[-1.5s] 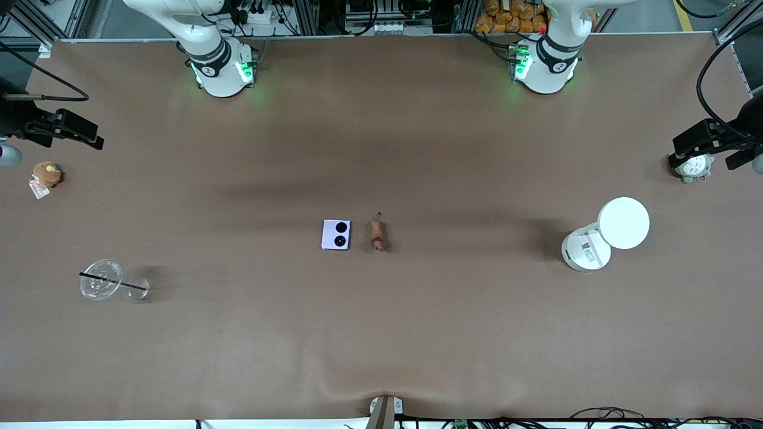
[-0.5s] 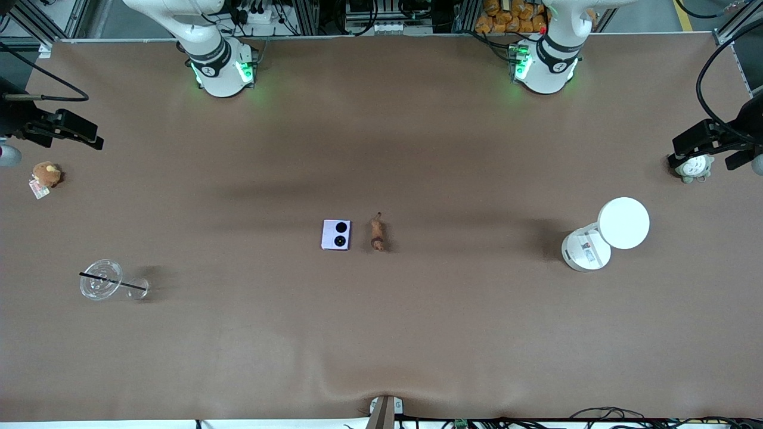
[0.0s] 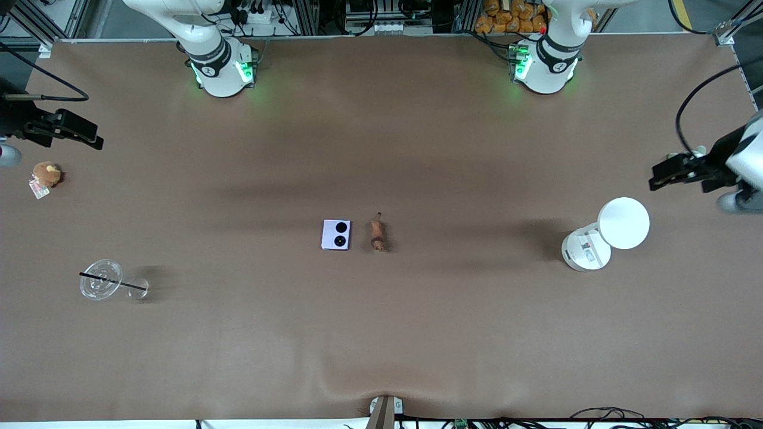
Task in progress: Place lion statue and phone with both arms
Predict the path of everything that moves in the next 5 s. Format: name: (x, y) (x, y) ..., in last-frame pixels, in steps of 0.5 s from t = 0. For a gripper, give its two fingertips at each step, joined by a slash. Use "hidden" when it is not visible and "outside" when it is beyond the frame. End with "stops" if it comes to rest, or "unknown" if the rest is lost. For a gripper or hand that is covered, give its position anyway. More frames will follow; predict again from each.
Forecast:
robot's left gripper: (654, 187)/(703, 188) (630, 211)/(675, 213) (596, 210)/(641, 210) (523, 223)/(566, 220) (454, 236)/(494, 233) (400, 242)/(437, 237) (365, 229)/(400, 226) (360, 239)/(393, 235) (359, 235)/(382, 231) (368, 235)/(387, 233) (387, 233)/(398, 231)
robot's right gripper: (54, 143)/(101, 145) (54, 144)/(101, 145) (56, 144)/(103, 146) (64, 148)/(109, 149) (66, 147)/(111, 149) (68, 148)/(113, 149) (71, 148)/(115, 150) (75, 151)/(119, 153) (86, 160)/(128, 162) (118, 193)/(159, 192) (157, 243)/(194, 241)

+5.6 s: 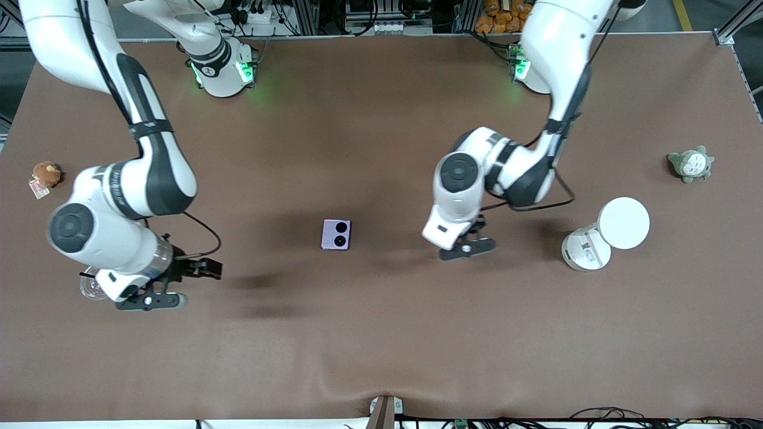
lavender flip phone: (336, 235) (336, 235) (336, 235) (336, 235) (336, 235) (336, 235) (313, 250) (254, 288) (218, 298) (188, 301) (179, 300)
robot's left gripper: (450, 241)/(462, 238) (498, 248)/(511, 247) (516, 247)/(528, 247) (520, 248)/(531, 247) (532, 251)/(544, 252) (522, 251)/(546, 252) (520, 257)/(554, 259) (543, 254)/(582, 254) (567, 247)/(612, 246) (593, 238)/(640, 233) (607, 217)/(653, 210)
robot's right gripper: (182, 278)/(218, 275) (212, 281)/(246, 282) (266, 271)/(299, 273) (309, 248)/(341, 249) (321, 239)/(351, 240) (319, 236)/(349, 239) (322, 239)/(347, 241) (254, 292)/(282, 293) (184, 307)/(211, 307) (169, 305)/(196, 307) (167, 305)/(193, 307)

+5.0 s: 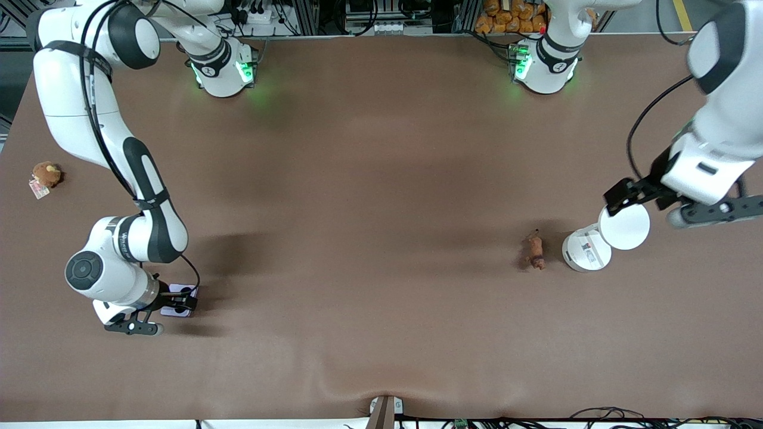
robot's left gripper: (611, 214)/(657, 208) (640, 168)/(690, 164) (656, 123)/(711, 122) (668, 138)/(723, 142) (669, 143)/(724, 147) (671, 145)/(726, 148) stops
robot's right gripper: (166, 304)/(192, 307) (162, 304)/(188, 307) (158, 305)/(189, 308) (158, 306)/(189, 309) (158, 299)/(190, 301) (147, 290)/(181, 291) (119, 259)/(159, 260) (88, 217)/(131, 218) (68, 178)/(113, 179) (55, 155)/(100, 156) (56, 154)/(101, 155)

